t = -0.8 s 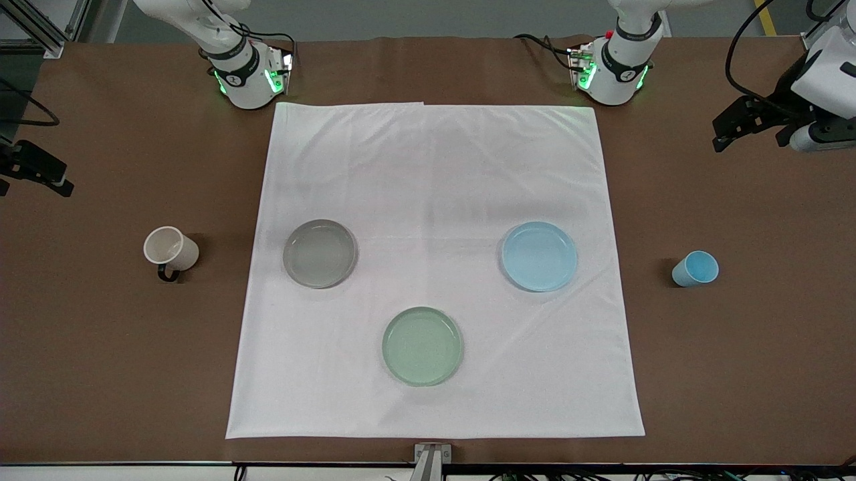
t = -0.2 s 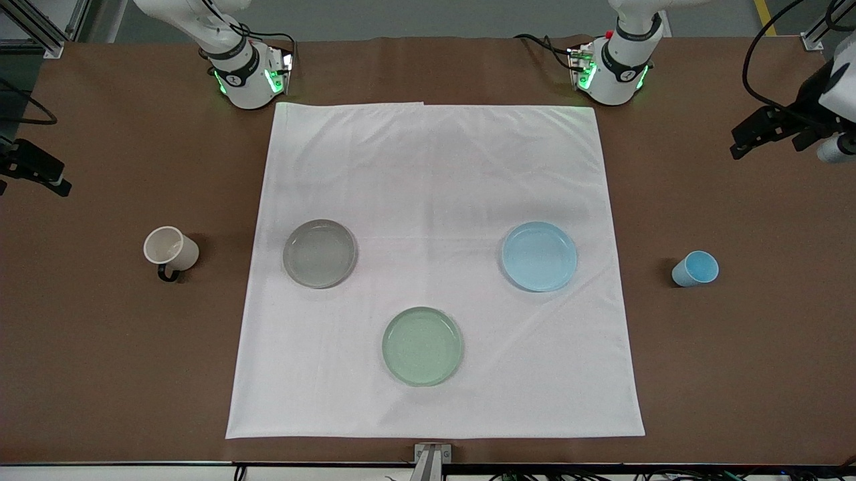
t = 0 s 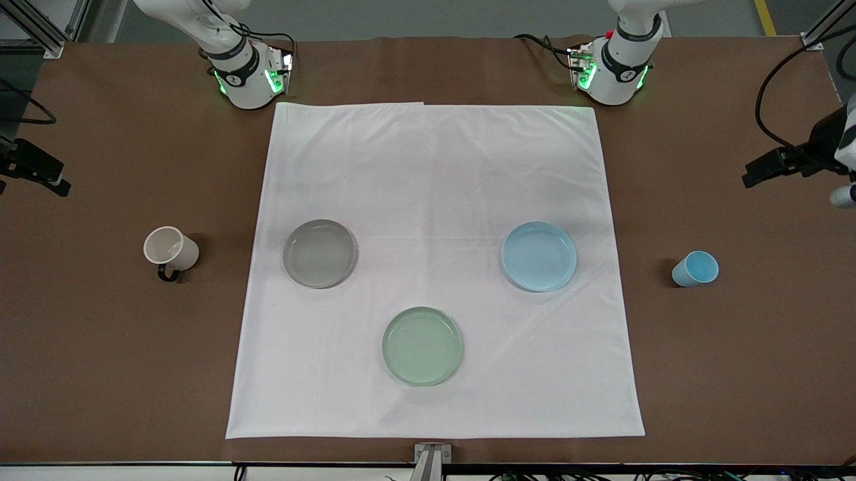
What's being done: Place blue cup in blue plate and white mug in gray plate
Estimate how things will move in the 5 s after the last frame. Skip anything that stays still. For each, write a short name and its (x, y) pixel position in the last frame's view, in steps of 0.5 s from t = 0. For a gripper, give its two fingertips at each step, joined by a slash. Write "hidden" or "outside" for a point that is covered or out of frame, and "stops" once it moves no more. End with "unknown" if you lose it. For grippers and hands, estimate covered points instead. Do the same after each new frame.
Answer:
blue cup: (695, 269) (695, 269) (695, 269) (695, 269) (695, 269) (674, 265) (627, 258) (580, 251) (551, 248) (543, 251) (539, 253)
white mug with black handle: (171, 251) (171, 251) (171, 251) (171, 251) (171, 251) (171, 251) (171, 251) (171, 251) (179, 250) (196, 246) (258, 238)
robot's left gripper: (746, 181)/(799, 171) (731, 239)/(778, 230) (728, 258)/(770, 249) (711, 266)/(743, 259) (704, 268)/(725, 263) (702, 271)/(704, 271) (662, 263)/(663, 263) (589, 248)/(591, 248) (559, 250)/(561, 249) (550, 252)/(551, 251) (542, 254)/(558, 247)
robot's right gripper: (5, 190)/(65, 191) (5, 190)/(65, 191) (17, 199)/(76, 200) (76, 247)/(124, 250) (123, 275)/(162, 277) (140, 281)/(174, 282) (153, 277)/(175, 278) (157, 276)/(171, 277) (161, 277)/(169, 277) (170, 274)/(178, 273) (255, 269)/(263, 268)

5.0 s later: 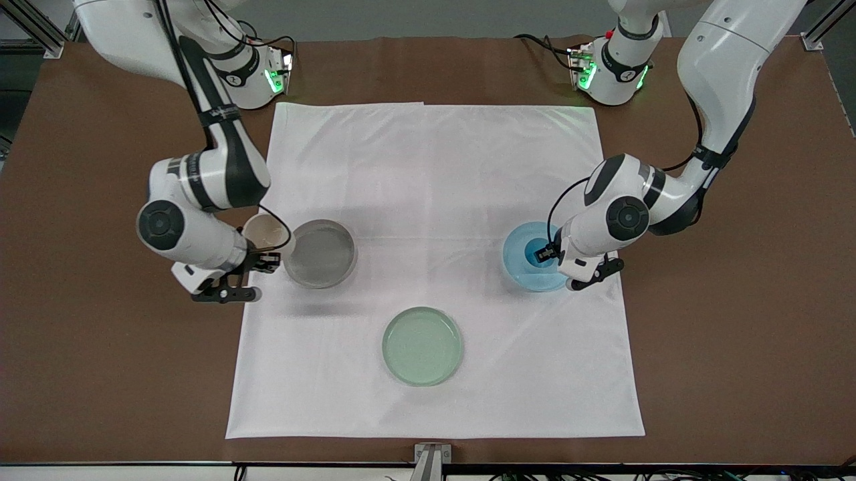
white mug with black handle: (266, 237) (286, 240) (305, 244) (313, 246) stops
robot's left gripper: (541, 255)/(558, 246) (553, 264)/(587, 247) (623, 274)/(669, 259) (727, 269)/(782, 255) (770, 210)/(830, 203) (746, 164)/(804, 160) (736, 149)/(793, 145) (726, 149)/(784, 146) (725, 152)/(782, 149) (721, 163)/(777, 161) (720, 165)/(777, 163)
robot's right gripper: (264, 268)/(272, 268) (301, 272)/(309, 272) (305, 273)/(312, 273) (303, 273)/(319, 273) (218, 230)/(258, 233) (127, 191)/(170, 193) (72, 200)/(117, 199) (60, 192)/(113, 191) (42, 182)/(97, 181) stops

